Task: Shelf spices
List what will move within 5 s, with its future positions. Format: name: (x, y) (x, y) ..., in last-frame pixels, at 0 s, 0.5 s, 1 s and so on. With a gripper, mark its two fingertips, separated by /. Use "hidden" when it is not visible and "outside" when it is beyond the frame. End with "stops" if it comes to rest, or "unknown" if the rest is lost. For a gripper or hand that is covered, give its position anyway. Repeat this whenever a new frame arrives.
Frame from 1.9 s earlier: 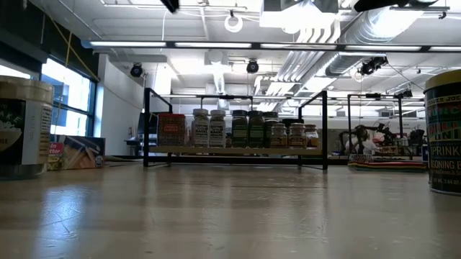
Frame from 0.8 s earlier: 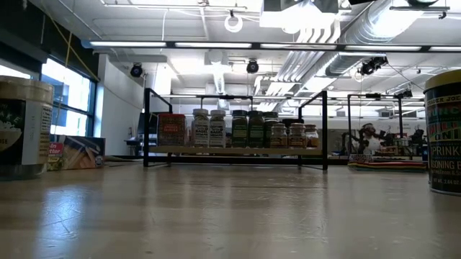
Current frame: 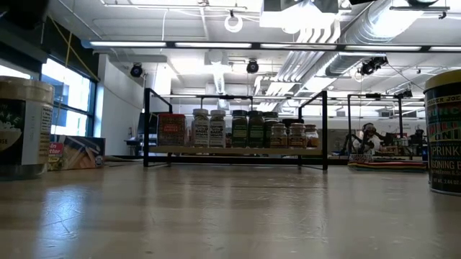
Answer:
furikake seasoning jar: hidden hidden hidden (171, 36) (210, 98) (203, 112) (198, 123) stops
robot's left gripper: outside outside outside (159, 32)/(177, 0) (206, 87)/(218, 83) (200, 106)/(211, 106) (196, 108)/(208, 108) (199, 104)/(208, 107) (206, 64)/(214, 65) (140, 19)/outside (3, 33)/outside

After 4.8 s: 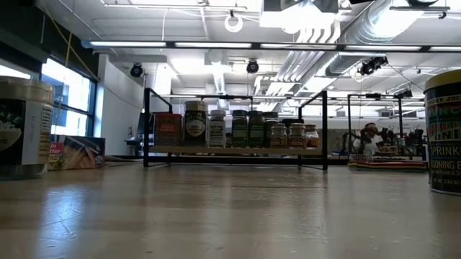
furikake seasoning jar: (19, 128) (23, 128) (30, 128) (47, 129) (51, 130) (113, 96) (176, 89) (213, 116) (222, 122) (219, 124) (217, 124)
robot's left gripper: (31, 8)/outside (10, 71)/outside (30, 106)/outside (60, 115)/(22, 105) (75, 117)/(44, 108) (94, 100)/(77, 88) (218, 69)/(219, 62) (222, 107)/(225, 105) (220, 111)/(223, 111) (218, 111)/(221, 113) (216, 110)/(217, 113)

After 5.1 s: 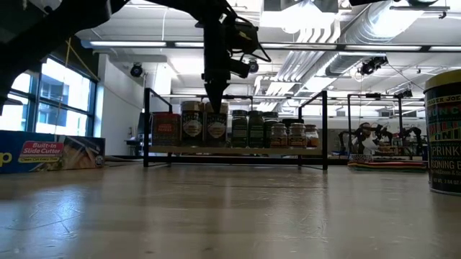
robot's left gripper: (215, 110)/(217, 113) (220, 111)/(221, 112) (214, 113)/(216, 113) (216, 113)/(218, 112) (214, 114)/(218, 111) (220, 114)/(224, 111) (215, 114)/(220, 112) (204, 106)/(207, 107) (223, 94)/(225, 94) (220, 105)/(221, 105) (217, 107)/(217, 107)

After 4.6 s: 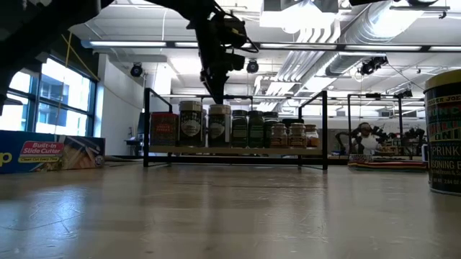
yellow-lidded seasoning can: (456, 132) (456, 132) (456, 132) (456, 132) (456, 132) (456, 132) (451, 133) (394, 113) (276, 78) (242, 102) (243, 124)
robot's left gripper: (220, 107)/(221, 107) (216, 107)/(216, 107) (211, 104)/(211, 104) (222, 74)/(223, 73) (225, 5)/(226, 5) outside outside (143, 16)/(144, 16) (137, 12)/(138, 11) (130, 12)/(131, 12) outside
robot's right gripper: outside/(350, 2) outside/(350, 2) outside/(350, 2) outside/(360, 9) outside/(416, 28) outside/(424, 84) outside/(438, 103) (401, 88)/(385, 98) (276, 54)/(274, 60) (239, 88)/(238, 91) (239, 109)/(239, 111)

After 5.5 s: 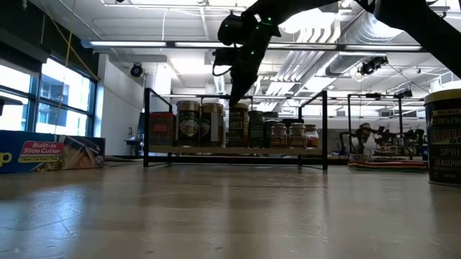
robot's left gripper: outside outside (103, 9)/(104, 8) (111, 7)/(112, 6) (113, 11)/(114, 11) (113, 11)/(114, 11) (121, 2)/(123, 2) (134, 5)/(136, 5) stops
robot's right gripper: (230, 106)/(231, 108) (224, 91)/(225, 91) (250, 70)/(249, 74) (254, 110)/(256, 111) (247, 128)/(249, 127) (243, 120)/(245, 119) (323, 32)/(320, 34) outside outside (434, 60)/(425, 73) (455, 101)/(443, 114)

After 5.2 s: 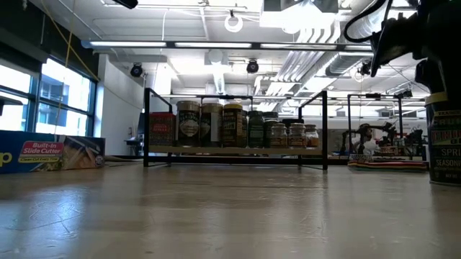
yellow-lidded seasoning can: (452, 137) (413, 121) (331, 115) (250, 109) (252, 125) stops
robot's right gripper: (460, 107)/(448, 118) (427, 89)/(419, 102) (294, 53)/(295, 63) (253, 93)/(255, 97) (254, 111)/(257, 114) (248, 111)/(251, 113) (257, 72)/(258, 76) outside outside outside outside

